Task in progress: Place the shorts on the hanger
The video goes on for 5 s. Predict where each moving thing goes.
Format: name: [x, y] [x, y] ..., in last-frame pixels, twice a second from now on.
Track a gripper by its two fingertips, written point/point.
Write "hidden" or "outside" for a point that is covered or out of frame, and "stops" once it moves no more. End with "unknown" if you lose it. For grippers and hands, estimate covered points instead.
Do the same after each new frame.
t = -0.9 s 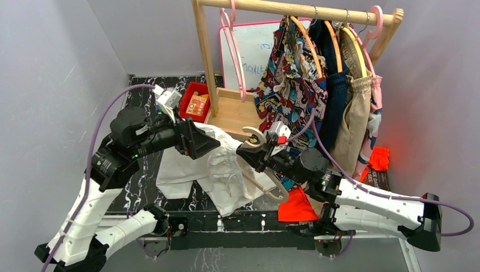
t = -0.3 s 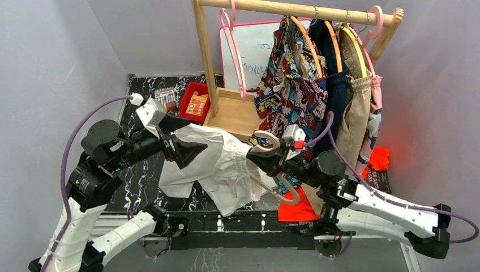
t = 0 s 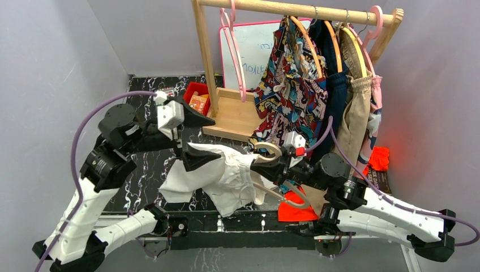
white shorts: [215, 176] [216, 182] [216, 186] stops
beige plastic hanger: [270, 177] [273, 181] [273, 184] [269, 184] [266, 184] [265, 182] [265, 181] [260, 178] [259, 179] [257, 180] [255, 178]
robot's left gripper: [216, 123]/[222, 155] [233, 146]/[232, 172] [239, 155]/[238, 178] [238, 160]/[238, 180] [238, 164]/[238, 183] [237, 173]/[237, 180] [237, 176]/[237, 178] [233, 175]/[233, 178] [232, 176]/[232, 178] [233, 175]/[233, 179] [239, 173]/[238, 177]
robot's right gripper: [248, 163]/[248, 163] [254, 170]/[254, 170] [250, 171]/[250, 171] [246, 173]/[246, 173] [243, 174]/[243, 174] [243, 175]/[243, 175] [244, 174]/[244, 173] [250, 177]/[251, 171] [250, 175]/[250, 175] [249, 175]/[249, 175] [245, 173]/[245, 173]

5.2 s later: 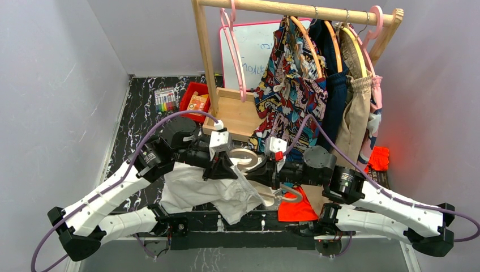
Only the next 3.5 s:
robot's left gripper: [238, 174]/[238, 177] [236, 173]/[236, 176] [238, 171]/[238, 181] [238, 166]/[237, 188] [224, 153]/[227, 183] [221, 156]/[224, 184] [227, 166]/[228, 179] [231, 168]/[232, 178]

